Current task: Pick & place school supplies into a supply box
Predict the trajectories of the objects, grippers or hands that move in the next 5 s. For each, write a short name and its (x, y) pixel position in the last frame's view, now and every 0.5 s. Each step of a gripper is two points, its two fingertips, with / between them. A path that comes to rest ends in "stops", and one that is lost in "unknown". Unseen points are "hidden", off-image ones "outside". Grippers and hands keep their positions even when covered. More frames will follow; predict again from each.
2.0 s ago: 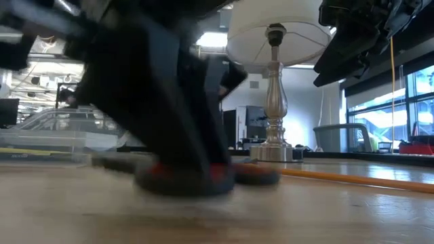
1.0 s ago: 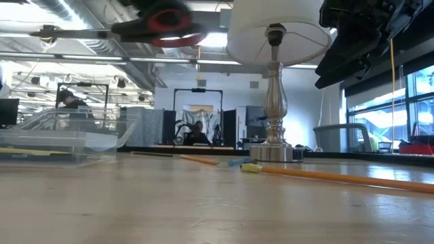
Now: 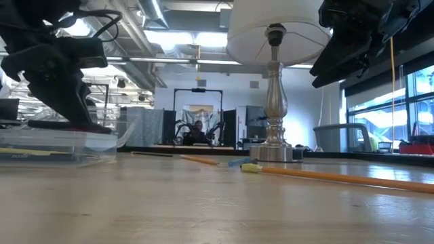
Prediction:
red and black scissors: (54, 126) (46, 130) (38, 139) (36, 148) stops
orange pencil with yellow eraser cap: (342, 178) (342, 178) (342, 178) (342, 178) (342, 178) (342, 178) (342, 178) (342, 178) (342, 178) (342, 178) (339, 167)
robot's left gripper: (92, 130)/(90, 129) (93, 130)/(91, 130) (82, 145)/(79, 145) (76, 144)/(69, 142) (143, 70)/(138, 61) (175, 35)/(174, 27) (178, 42)/(178, 35) stops
robot's right gripper: (311, 75)/(313, 87) (311, 76)/(313, 88) (311, 76)/(313, 88) (310, 76)/(313, 88) (306, 69)/(309, 82) (290, 77)/(289, 91) (271, 116)/(275, 124) (253, 151)/(261, 152) (254, 169)/(260, 167) (259, 178)/(262, 176) (262, 178)/(263, 177)

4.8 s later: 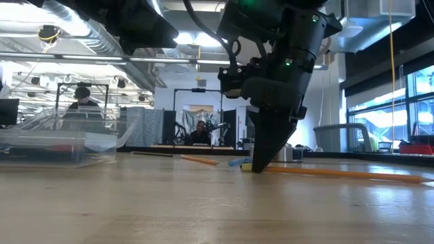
orange pencil with yellow eraser cap: (339, 174) (339, 157) (270, 42) hidden hidden hidden hidden hidden hidden (56, 97) (49, 112)
robot's left gripper: (177, 45)/(178, 37) (177, 44)/(178, 36) (175, 27)/(173, 16) outside outside outside outside outside (163, 26)/(163, 25) (38, 114)/(38, 114) (16, 130)/(15, 129)
robot's right gripper: (262, 179)/(263, 178) (256, 160)/(257, 160) (200, 27)/(201, 30) outside outside outside outside outside outside (235, 16)/(232, 25) (223, 63)/(223, 68)

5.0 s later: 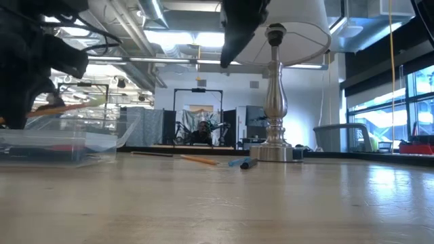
orange pencil with yellow eraser cap: (49, 112) (46, 132) (39, 146) (38, 147) (36, 149) stops
black pen: (249, 164) (249, 164) (249, 164) (249, 164) (249, 164) (249, 164) (249, 164) (246, 163) (238, 162) (243, 159) (233, 105)
blue pen: (239, 162) (239, 162) (239, 162) (239, 162) (239, 162) (239, 162) (239, 162) (230, 162) (199, 161) (176, 160) (171, 160)
plain orange pencil: (199, 160) (199, 160) (199, 160) (199, 160) (199, 160) (199, 160) (199, 160) (199, 160) (189, 160) (156, 160) (127, 160)
robot's left gripper: (16, 130)/(15, 129) (13, 148)/(11, 148) outside (31, 122)/(26, 119) (81, 96)/(76, 92) (79, 96)/(73, 91) (79, 96)/(73, 91) (79, 96)/(73, 91) (84, 97)/(79, 93) (84, 97)/(80, 93) (126, 91)/(124, 87)
robot's right gripper: (223, 63)/(223, 68) (222, 65)/(222, 70) (222, 65)/(221, 70) (234, 89)/(243, 93) (248, 147)/(261, 146) (234, 152)/(250, 153) (235, 154)/(252, 156) (240, 181)/(256, 180) (252, 186)/(260, 185) (259, 179)/(263, 179) (242, 109)/(245, 111)

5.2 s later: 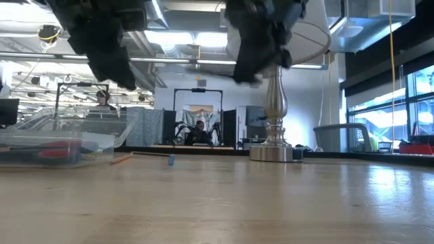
black pen: (224, 75) (187, 7) hidden hidden hidden hidden hidden hidden hidden hidden (182, 14)
robot's left gripper: (135, 89)/(134, 84) (189, 10)/outside (196, 2)/outside (196, 3)/outside outside outside outside outside outside outside outside
robot's right gripper: (234, 81)/(236, 84) (202, 8)/(205, 14) outside outside outside outside outside outside outside outside (278, 12)/(280, 29)

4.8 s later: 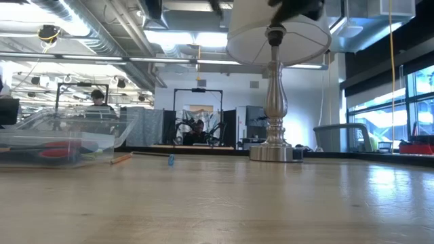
black pen: (212, 2) (122, 38) (53, 73) (35, 112) (32, 136) (30, 141) stops
robot's left gripper: outside (145, 32)/(145, 29) (75, 67)/(75, 65) (53, 111)/(52, 111) (38, 139)/(35, 140) (37, 139)/(34, 140) (29, 125)/(22, 126) (77, 86)/(75, 84) (79, 84)/(77, 82) (73, 84)/(71, 81) (73, 84)/(71, 81)
robot's right gripper: (270, 5)/(273, 23) (275, 13)/(278, 29) (272, 15)/(275, 31) (263, 26)/(267, 42) (263, 29)/(268, 44) (263, 29)/(268, 44) (257, 24)/(262, 40) (229, 15)/(237, 32) (181, 71)/(195, 82) (169, 135)/(183, 141) (167, 142)/(181, 148)

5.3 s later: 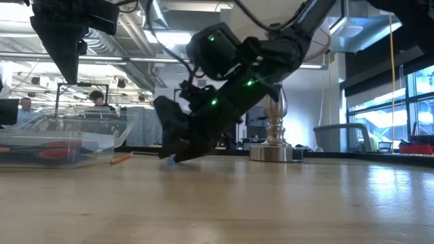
red and black scissors: (45, 150) (45, 150) (41, 151) (37, 152) (35, 152) stops
black pen: (30, 144) (30, 144) (27, 145) (23, 145) (21, 146) stops
blue pen: (171, 160) (165, 160) (163, 162) (162, 163) (162, 165) (163, 166) (165, 168) (167, 169) (170, 169) (173, 170) (178, 171)
plain orange pencil: (121, 159) (121, 159) (118, 160) (114, 161) (111, 162) stops
robot's left gripper: (73, 84)/(72, 81) (72, 84)/(71, 80) (72, 83)/(71, 80) (74, 84)/(73, 81) (101, 75)/(100, 70) (137, 110)/(134, 109) (123, 155)/(118, 156) (129, 153)/(121, 154) (131, 153)/(120, 153) (130, 175)/(119, 179) (128, 176)/(121, 178)
robot's right gripper: (158, 157)/(173, 162) (160, 181)/(172, 182) (167, 187)/(170, 188) (165, 195)/(168, 196) (188, 201)/(190, 202) (196, 209)/(198, 209) (202, 214)/(205, 214) (207, 216)/(209, 216) (209, 216)/(211, 217) (218, 219)/(220, 219) (210, 211)/(212, 211)

